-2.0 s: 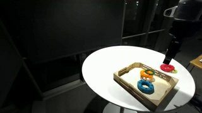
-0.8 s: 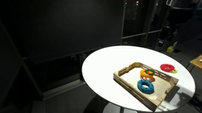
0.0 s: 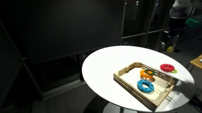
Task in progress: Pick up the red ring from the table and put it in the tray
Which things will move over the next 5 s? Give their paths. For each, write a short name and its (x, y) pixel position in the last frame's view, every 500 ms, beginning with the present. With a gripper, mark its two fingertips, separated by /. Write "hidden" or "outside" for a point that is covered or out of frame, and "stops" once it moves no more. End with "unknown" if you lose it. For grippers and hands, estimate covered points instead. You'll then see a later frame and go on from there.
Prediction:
gripper: (175, 44)/(164, 48) (179, 48)/(169, 51) (180, 48)/(169, 52) (180, 49)/(169, 53) (183, 53)/(171, 57) (184, 58)/(171, 61) (181, 61)/(169, 64) (180, 63)/(168, 66) (180, 64)/(169, 67) (180, 65)/(169, 68) (179, 66)/(170, 68)

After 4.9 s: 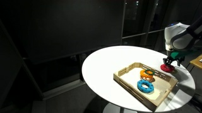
red ring: (167, 68) (168, 68) (168, 68) (164, 64) (160, 60) (156, 60) (155, 60) (154, 61) (151, 63) (147, 67) (147, 73)
gripper: (179, 66)/(170, 68) (176, 68)/(171, 69) (175, 68)/(171, 68) (171, 64)/(167, 65) (166, 60)/(162, 61) (162, 59)/(158, 60) (161, 60)/(157, 61) (161, 60)/(157, 61) (157, 62)/(153, 63) (153, 66)/(149, 67) (152, 71)/(148, 72)

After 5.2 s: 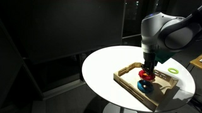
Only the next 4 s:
red ring: (147, 75) (149, 79) (151, 82) (152, 83) (153, 84) stops
gripper: (152, 73)/(149, 75) (154, 76)/(151, 79) (156, 74)/(152, 79) (158, 71)/(151, 79) (160, 66)/(151, 72) (159, 62)/(150, 66) (161, 58)/(153, 61) (166, 52)/(157, 55) (169, 44)/(160, 47)

